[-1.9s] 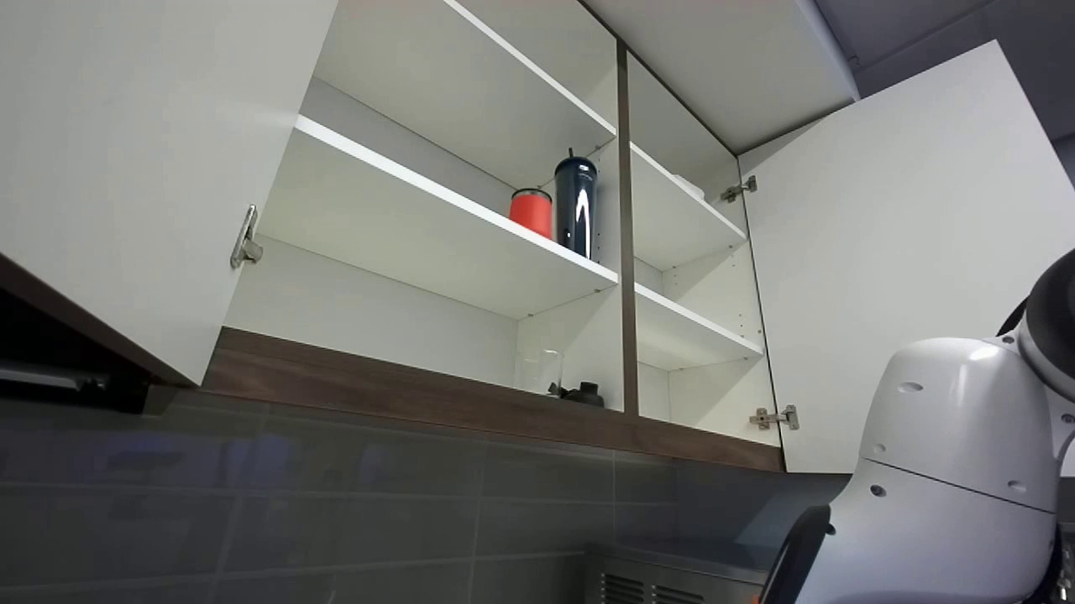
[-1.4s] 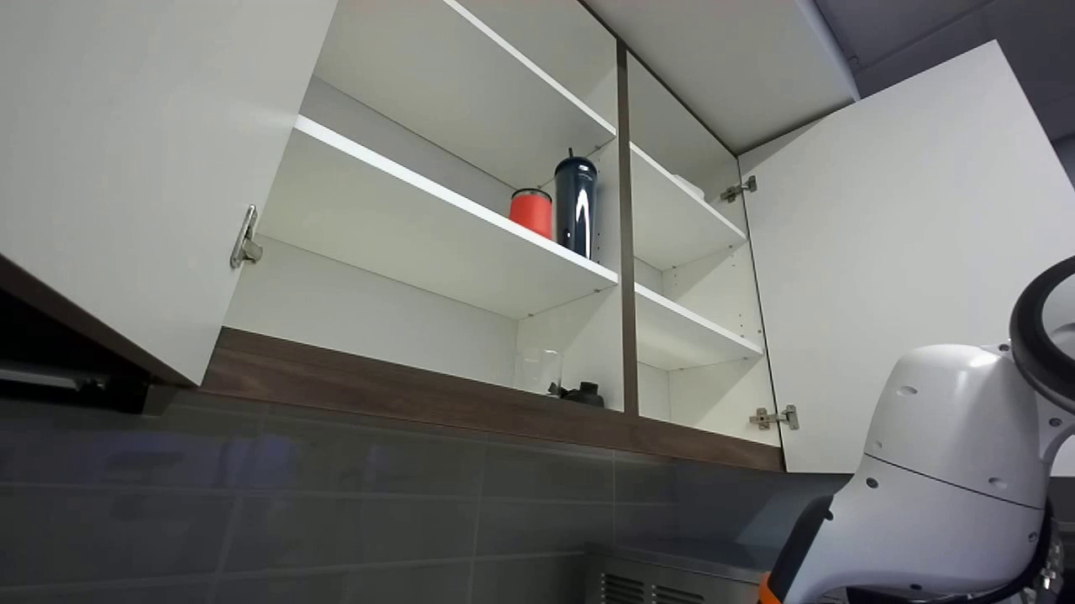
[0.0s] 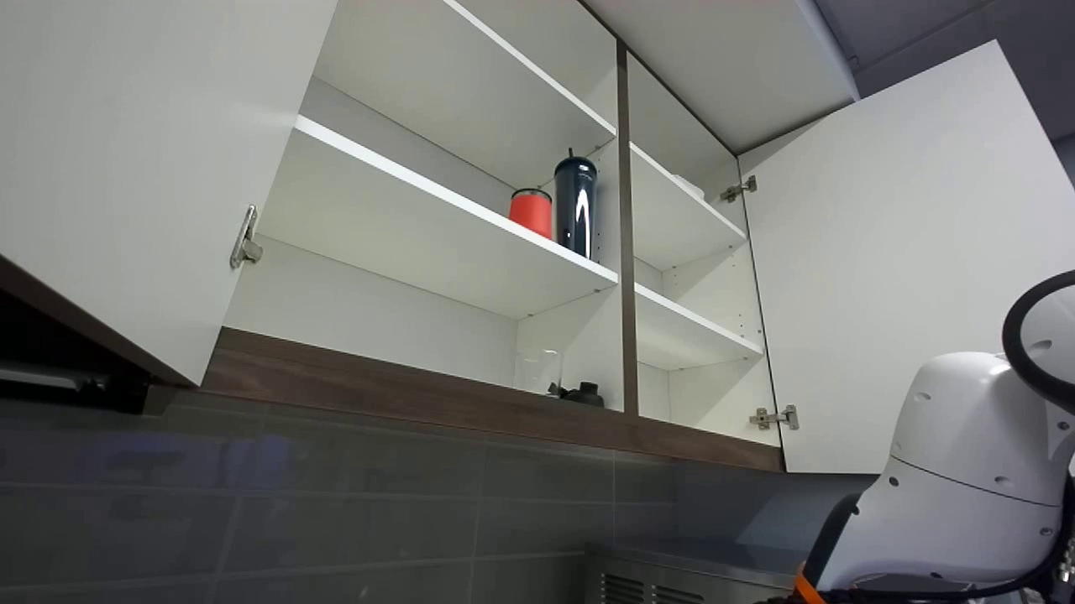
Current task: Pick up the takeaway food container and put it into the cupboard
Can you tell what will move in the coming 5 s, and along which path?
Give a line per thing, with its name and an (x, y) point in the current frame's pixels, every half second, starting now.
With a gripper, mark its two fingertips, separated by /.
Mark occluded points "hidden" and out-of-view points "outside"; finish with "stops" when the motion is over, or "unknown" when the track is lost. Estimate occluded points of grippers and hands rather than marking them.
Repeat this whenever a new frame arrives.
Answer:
white takeaway food container: hidden hidden hidden hidden hidden (601, 550) (588, 469) (576, 393) (571, 376) (570, 374) (553, 349)
gripper: outside outside outside outside outside (685, 550)/(686, 544) (682, 546)/(682, 540) (647, 403)/(648, 397) (643, 393)/(644, 387) (643, 393)/(644, 387) (628, 369)/(627, 362)

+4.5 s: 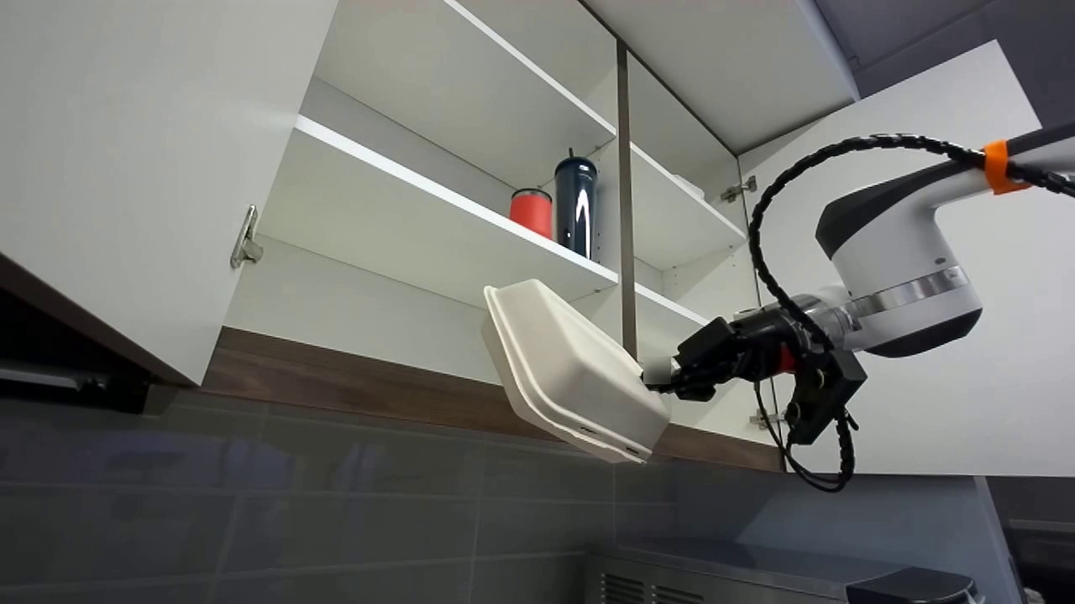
white takeaway food container: (571, 376) (555, 351) (524, 328) (514, 325) (514, 325) (494, 327) (471, 321) (444, 317) (421, 327) (412, 338) (408, 342)
gripper: (643, 393)/(644, 387) (630, 372)/(630, 366) (605, 343)/(602, 335) (594, 330)/(589, 323) (595, 331)/(591, 323) (579, 329)/(574, 321) (556, 313)/(549, 306) (528, 311)/(521, 304) (504, 319)/(497, 312) (499, 330)/(475, 304) (515, 322)/(473, 277)

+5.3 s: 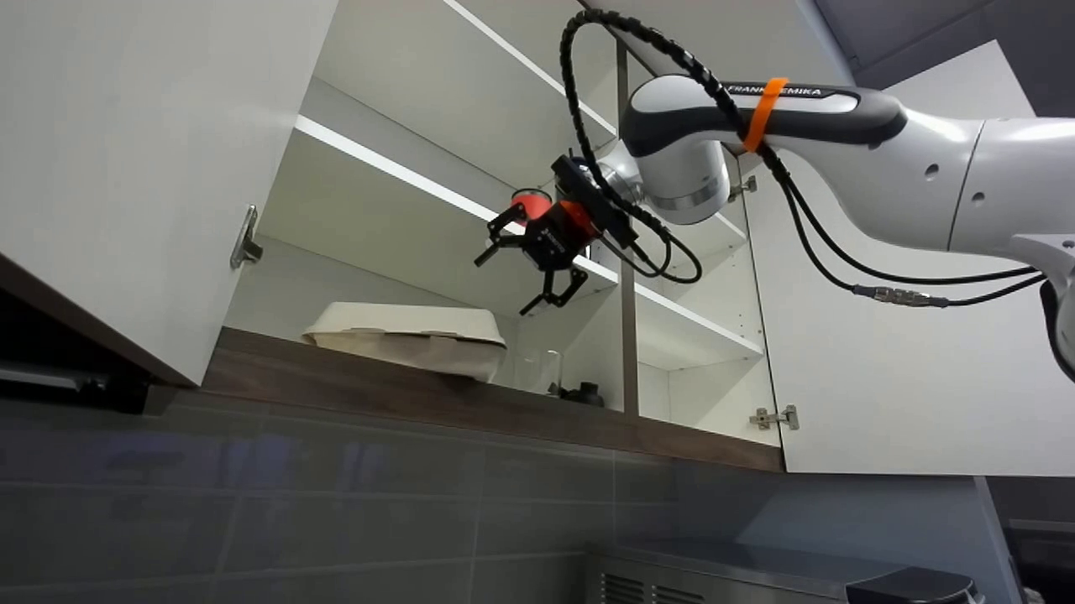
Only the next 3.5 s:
gripper: (519, 315)/(478, 270) (535, 307)/(492, 264) (581, 307)/(535, 268) (641, 330)/(600, 285) (688, 375)/(658, 330) (721, 406)/(703, 364) (710, 395)/(695, 358) (716, 392)/(709, 357)

